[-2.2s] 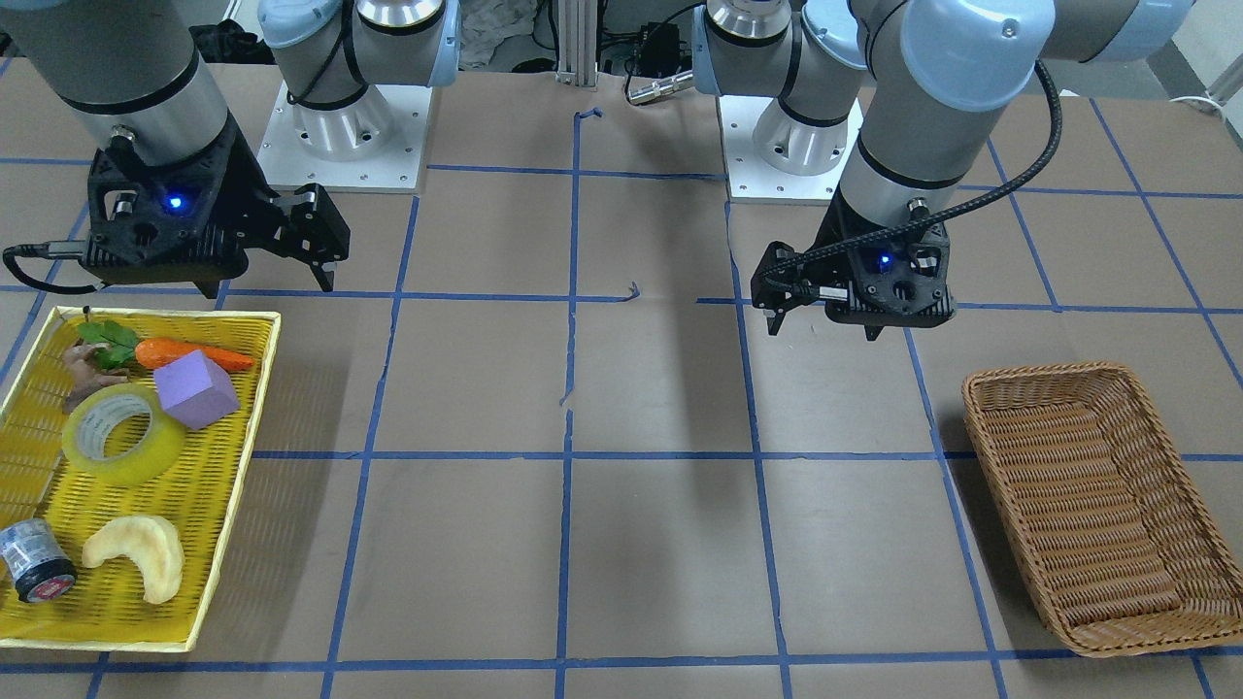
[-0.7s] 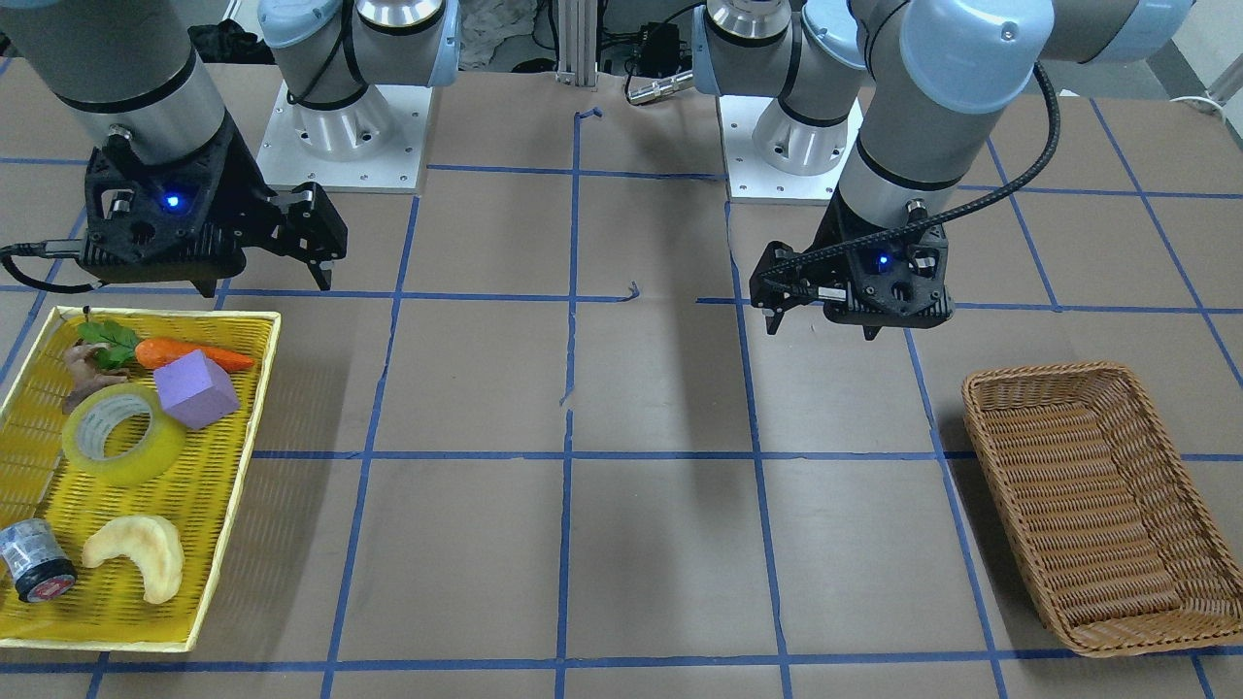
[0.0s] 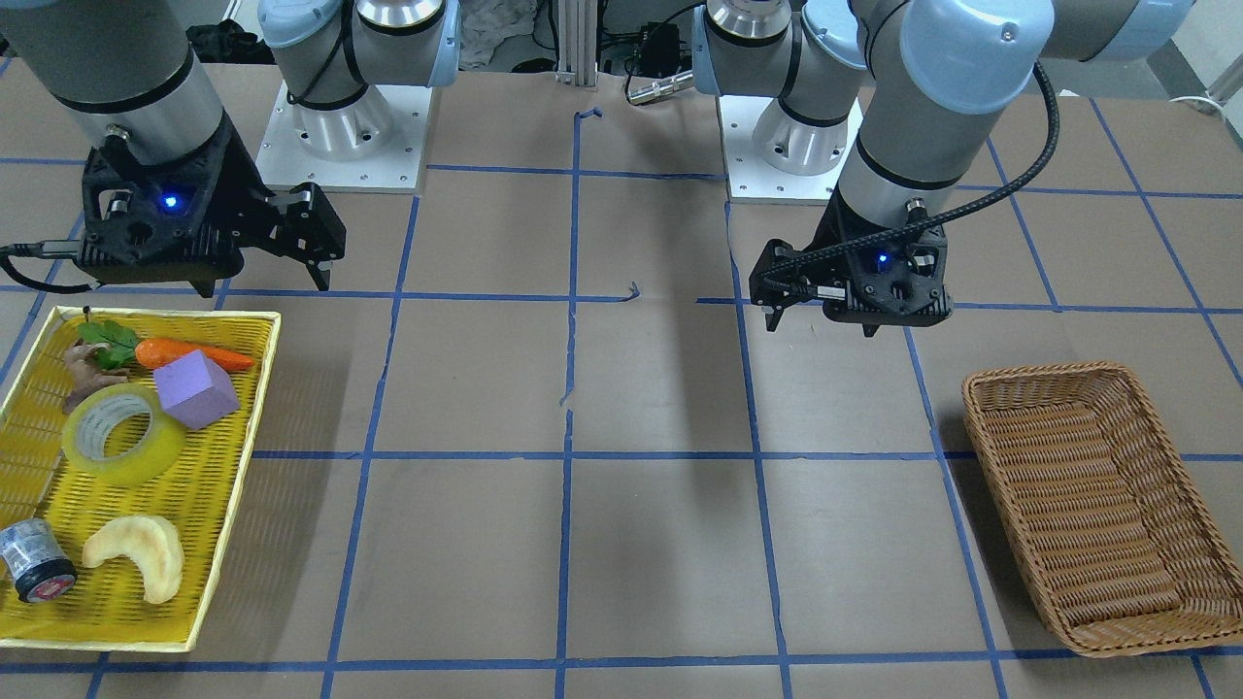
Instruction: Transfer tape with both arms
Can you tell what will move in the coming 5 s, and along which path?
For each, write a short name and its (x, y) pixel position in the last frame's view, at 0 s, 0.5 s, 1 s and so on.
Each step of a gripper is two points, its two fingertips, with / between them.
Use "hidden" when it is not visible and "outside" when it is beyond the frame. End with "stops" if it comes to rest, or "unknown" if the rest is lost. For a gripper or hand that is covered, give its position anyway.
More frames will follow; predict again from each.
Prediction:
yellow tape roll: (122, 433) (122, 433) (122, 433) (122, 433) (122, 433) (122, 433) (124, 431) (109, 435) (142, 466) (204, 503) (293, 536)
robot's right gripper: (323, 284)/(218, 290) (322, 284)/(217, 290) (278, 287)/(173, 290) (165, 340)/(71, 341) (132, 410)/(45, 437) (113, 432)/(32, 470) (122, 431)/(66, 460) (83, 451)/(64, 461) (18, 491)/outside (106, 517)/(82, 527) (294, 565)/(272, 572)

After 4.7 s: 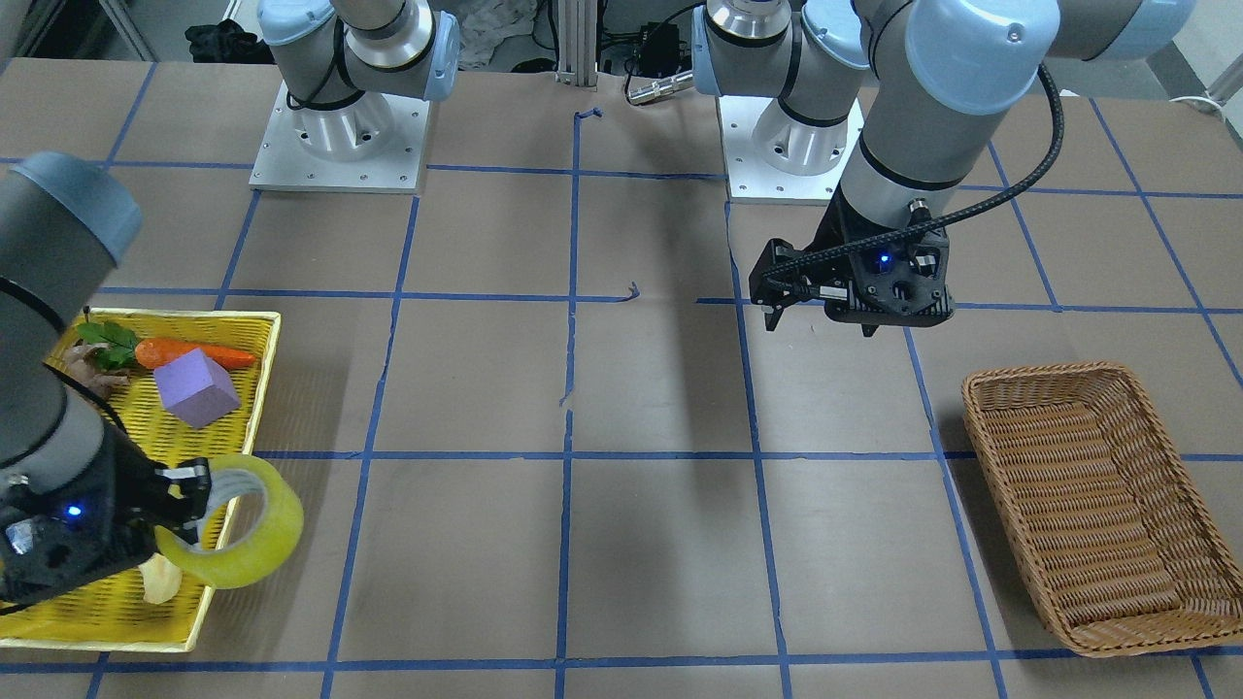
yellow tape roll: (233, 520) (347, 550) (460, 580) (550, 604) stops
robot's left gripper: (860, 330)/(772, 326) (858, 330)/(771, 326) (861, 331)/(774, 326) (863, 332)/(776, 327) (864, 334)/(776, 329) (855, 343)/(767, 337) (785, 381)/(695, 368) (720, 476)/(635, 457) (694, 582)/(609, 566) (639, 587)/(562, 575) (624, 601)/(550, 590)
robot's right gripper: (194, 535)/(170, 543) (379, 581)/(359, 587) (480, 610)/(460, 613) (522, 602)/(501, 605) (546, 580)/(469, 592) (444, 469)/(347, 477) (370, 332)/(272, 336) (358, 281)/(257, 283) stops

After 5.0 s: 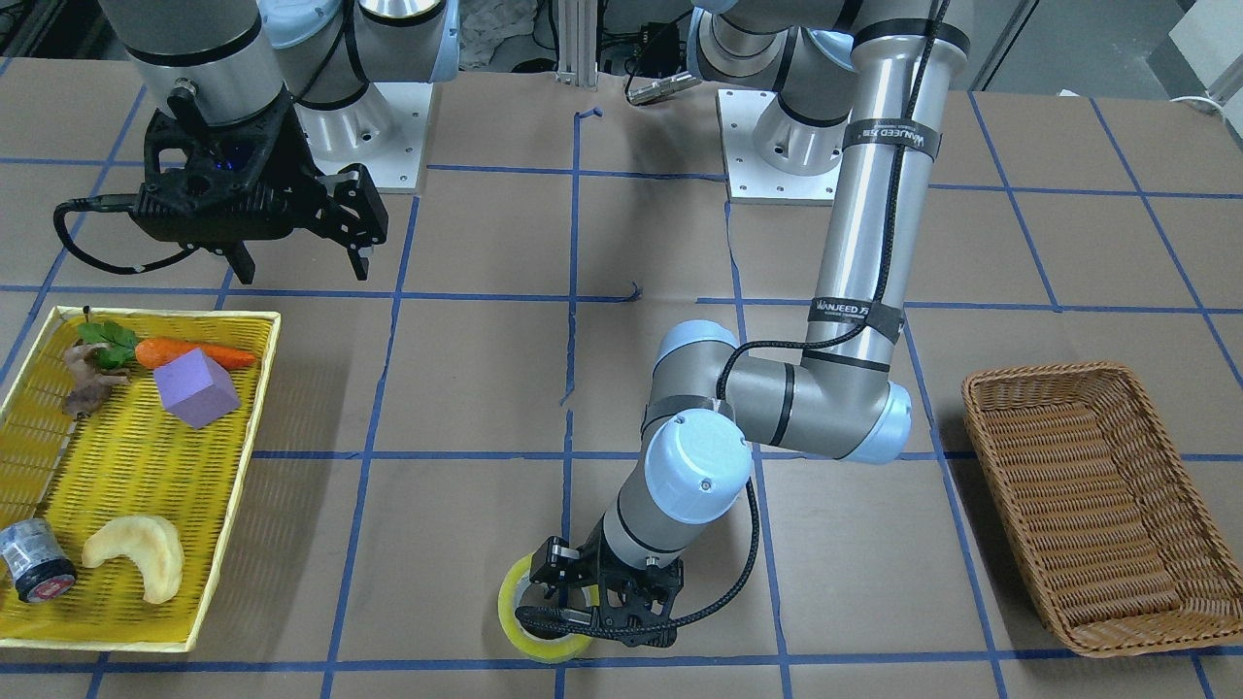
yellow tape roll: (550, 604) (555, 593) (686, 560) (833, 524) (970, 490) (1020, 476) (1069, 462) (1079, 466) (1070, 474) stops
robot's left gripper: (623, 602)/(549, 590) (604, 608)/(576, 602) (650, 582)/(630, 578) (832, 551)/(810, 549) (1023, 499)/(1001, 497) (1145, 464)/(1124, 461) (1143, 464)/(1124, 460) (1121, 479)/(1101, 476) (1174, 485)/(1103, 473) (1124, 484)/(1048, 475) (1003, 416)/(922, 415)

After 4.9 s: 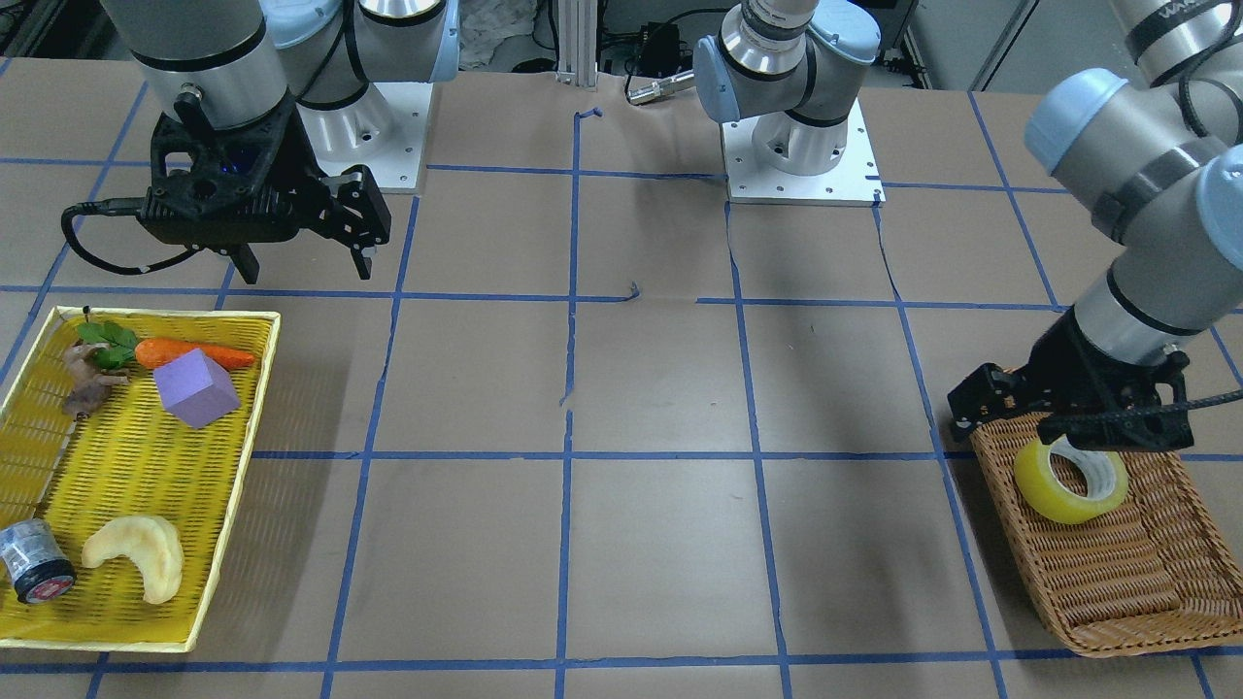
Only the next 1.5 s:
robot's left gripper: (1035, 438)/(955, 436) (910, 352)/(823, 347) (875, 310)/(786, 300) (874, 305)/(786, 296)

